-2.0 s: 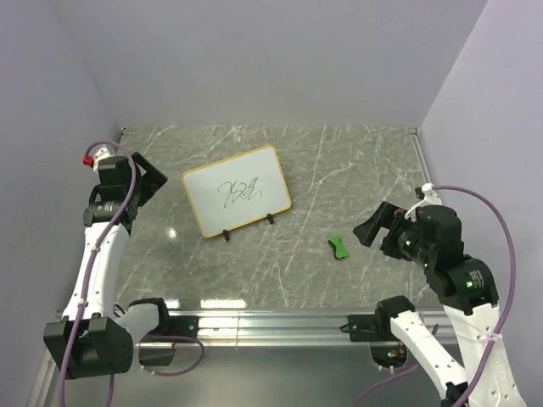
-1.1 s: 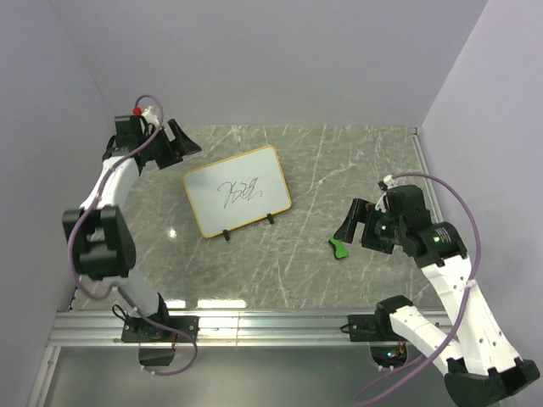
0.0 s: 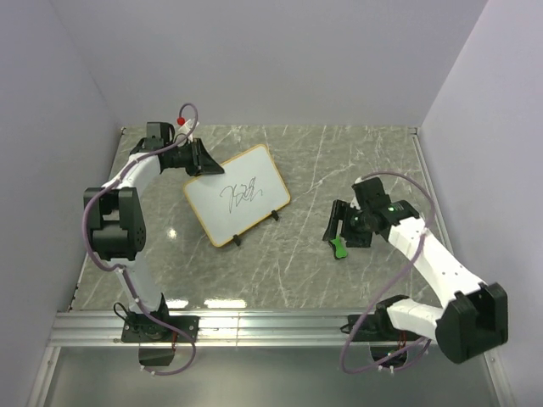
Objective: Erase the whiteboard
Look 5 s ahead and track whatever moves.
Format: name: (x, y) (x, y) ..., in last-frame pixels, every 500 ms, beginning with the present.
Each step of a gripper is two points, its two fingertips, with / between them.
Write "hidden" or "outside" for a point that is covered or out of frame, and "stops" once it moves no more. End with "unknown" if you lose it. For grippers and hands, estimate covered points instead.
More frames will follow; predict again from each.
yellow-framed whiteboard: (238, 194) (238, 197) (238, 199) (239, 202) (239, 203) (238, 205) stops
green eraser: (338, 247) (338, 247) (334, 245) (286, 222) (230, 201) (233, 212) (238, 215) (220, 215) (236, 227) (239, 226) (251, 220)
robot's left gripper: (221, 172)/(223, 170) (220, 177)/(221, 176) (219, 180)/(220, 179) (219, 185)/(220, 185) (220, 188)/(221, 187) (218, 191)/(219, 191) (217, 192)/(218, 192) (216, 194)/(218, 194) stops
robot's right gripper: (324, 238)/(346, 244) (331, 239)/(349, 242) (331, 246)/(333, 246) (288, 202)/(290, 203) (218, 215)/(221, 216) (235, 208)/(239, 208) (244, 214)/(248, 215) (215, 211)/(220, 211) (234, 225)/(238, 226) (240, 225)/(244, 226) (248, 217)/(252, 219)

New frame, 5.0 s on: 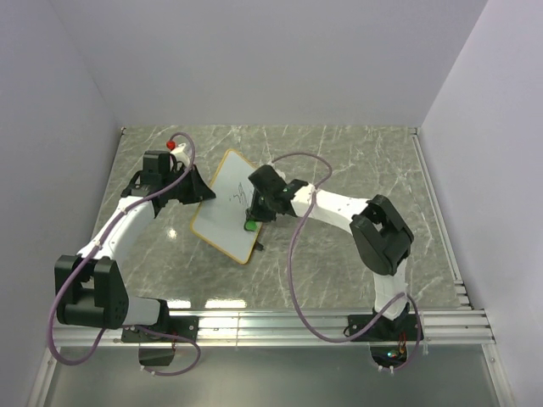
green eraser: (251, 220) (230, 190) (267, 199) (233, 174) (252, 182) (245, 193) (246, 187) (261, 206) (276, 214) (328, 237) (327, 232)
robot's left gripper: (213, 195)/(214, 195) (213, 197)/(215, 196) (214, 197)/(216, 196) (215, 196)/(217, 196) (215, 198)/(216, 197) (215, 198)/(216, 198) (214, 200)/(216, 200) (214, 200)/(216, 199) (215, 200)/(217, 199) (202, 202)/(223, 200) (190, 186)/(217, 182)
robot's right gripper: (248, 217)/(252, 218) (226, 188)/(230, 189) (265, 198)/(269, 200) (232, 171)/(236, 173) (250, 181)/(253, 183) (247, 201)/(251, 203) (237, 173)/(241, 175) (256, 215)/(260, 216) (289, 195)/(293, 198) (324, 231)/(334, 238) (310, 207)/(333, 220)

